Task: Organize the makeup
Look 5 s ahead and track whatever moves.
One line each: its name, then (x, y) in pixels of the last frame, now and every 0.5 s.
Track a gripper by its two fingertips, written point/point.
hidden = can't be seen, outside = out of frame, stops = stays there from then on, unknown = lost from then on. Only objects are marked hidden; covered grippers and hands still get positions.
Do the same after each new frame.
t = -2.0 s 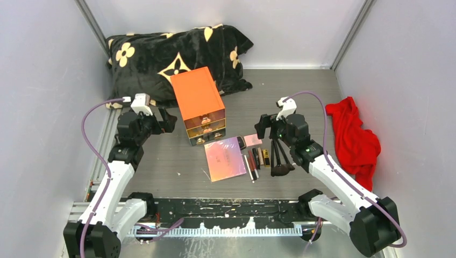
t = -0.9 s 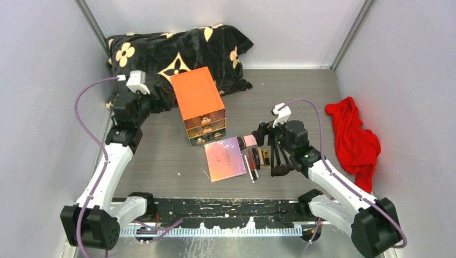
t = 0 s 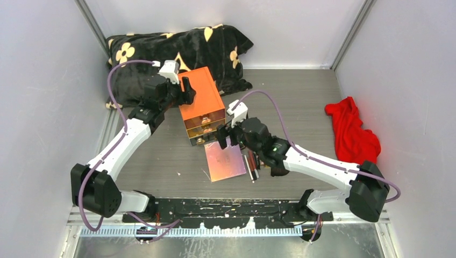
robot's left gripper: (181, 90)/(195, 91) (189, 91)/(191, 91) (191, 91)/(191, 91) (191, 90)/(191, 90) (191, 90)/(191, 90) (193, 87)/(193, 87) stops
robot's right gripper: (215, 134)/(231, 123) (207, 135)/(223, 124) (197, 129)/(213, 119) (198, 126)/(210, 119) (201, 124)/(209, 119) (212, 125)/(212, 125) (215, 128)/(215, 128) (199, 129)/(209, 122) (198, 126)/(207, 120) (206, 123)/(210, 121) (197, 121)/(213, 115)

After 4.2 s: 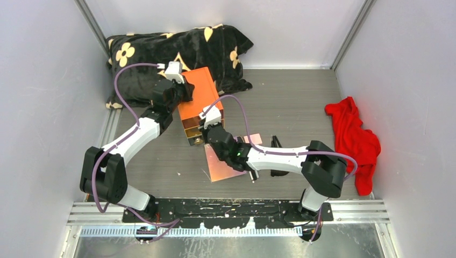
clear drawer with gold handle: (199, 100) (199, 100) (199, 100) (199, 100) (199, 101) (200, 104) (202, 109) (206, 119) (211, 130) (213, 136) (216, 139)
robot's right gripper: (203, 122)/(206, 121) (202, 125)/(215, 120) (192, 121)/(209, 115) (197, 120)/(209, 116) (199, 120)/(209, 116) (203, 124)/(213, 120) (207, 129)/(216, 125) (211, 140)/(220, 136) (216, 152)/(225, 148) (218, 157)/(227, 153) (222, 162)/(231, 157)

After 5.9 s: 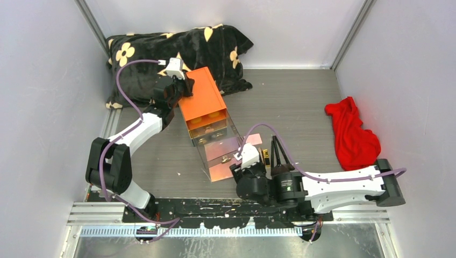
robot's left gripper: (192, 81)/(193, 81) (192, 81)/(192, 81) (190, 84)/(191, 84) (188, 86)/(189, 86) (187, 87)/(188, 87) (186, 88)/(187, 88) (186, 88)/(187, 88) (186, 88)/(187, 88) (185, 89)/(186, 89) (175, 101)/(178, 101) (171, 135)/(174, 134)
robot's right gripper: (235, 167)/(248, 160) (258, 168)/(273, 162) (257, 166)/(275, 160) (262, 151)/(282, 147) (260, 139)/(282, 136) (253, 124)/(273, 121) (258, 123)/(275, 121) (254, 138)/(268, 136) (248, 150)/(260, 148) (244, 154)/(254, 151) (243, 155)/(252, 152)

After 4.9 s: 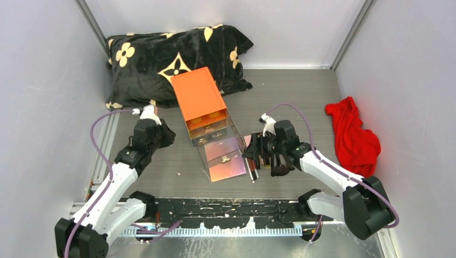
robot's left gripper: (170, 134)/(174, 133) (182, 152)/(185, 150) (194, 159)/(196, 158) (199, 160)/(202, 158) (205, 158)/(209, 156) (204, 157)/(212, 154) (204, 157)/(212, 153) (206, 154)/(215, 151) (211, 149)/(219, 146) (209, 150)/(218, 147) (209, 154)/(217, 151)
robot's right gripper: (243, 155)/(252, 152) (242, 156)/(251, 154) (240, 156)/(249, 153) (238, 157)/(246, 155) (237, 158)/(245, 156) (232, 163)/(240, 161) (232, 163)/(238, 161) (230, 162)/(237, 161) (232, 163)/(237, 162) (231, 163)/(236, 162) (231, 160)/(236, 159)

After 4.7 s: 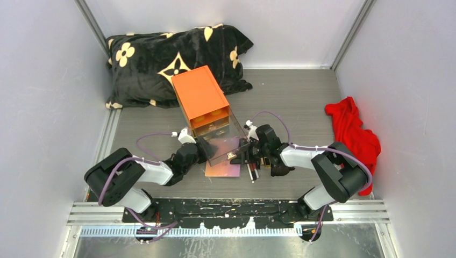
large iridescent pink makeup palette: (222, 158) (225, 158) (229, 153) (238, 149) (248, 143) (253, 136) (257, 128) (260, 109) (259, 102) (252, 107) (243, 119)
small pink makeup compact: (254, 140) (254, 140) (255, 139) (261, 138) (265, 137) stops
small black makeup compact: (241, 143) (241, 143) (243, 143) hidden hidden hidden (252, 141) stops
robot's left gripper: (209, 150)/(217, 147) (210, 157)/(218, 154) (208, 158)/(217, 156) (205, 160)/(214, 157) (205, 160)/(214, 158) (202, 160)/(212, 158) (200, 161)/(210, 159) stops
robot's right gripper: (230, 163)/(235, 162) (234, 158)/(238, 157) (239, 156)/(243, 155) (247, 150)/(251, 150) (255, 141)/(258, 141) (258, 136)/(261, 135) (263, 126)/(266, 125) (266, 106)/(269, 106) (269, 101)/(273, 100) (258, 108)/(261, 107) (252, 111)/(254, 111)

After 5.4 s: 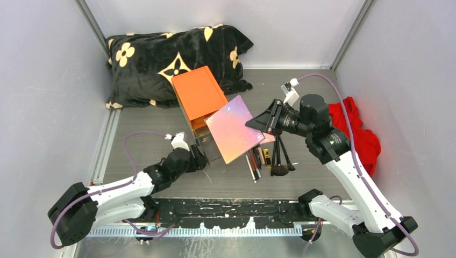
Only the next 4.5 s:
orange organizer drawer housing: (201, 98) (201, 98) (201, 98) (201, 98) (201, 98) (201, 96) (201, 95) (197, 95) (179, 105) (154, 122)
clear drawer with gold handle: (221, 138) (221, 138) (221, 138) (221, 138) (221, 138) (221, 139) (221, 140) (226, 145) (231, 150) (234, 155)
large iridescent pink makeup palette: (234, 130) (231, 131) (227, 132) (224, 133) (219, 132) (219, 135) (219, 138) (225, 144) (229, 148) (233, 155)
robot's left gripper: (196, 159)/(206, 157) (196, 159)/(206, 157) (193, 156)/(204, 155) (192, 157)/(202, 155) (190, 156)/(201, 155) (188, 156)/(199, 154) (186, 155)/(198, 153) (191, 149)/(203, 148) stops
robot's right gripper: (247, 123)/(248, 124) (241, 129)/(243, 130) (234, 128)/(236, 129) (232, 124)/(235, 126) (221, 122)/(229, 127) (230, 117)/(242, 120) (245, 117)/(256, 115) (229, 120)/(237, 117) (224, 118)/(231, 116) (234, 113)/(246, 108)

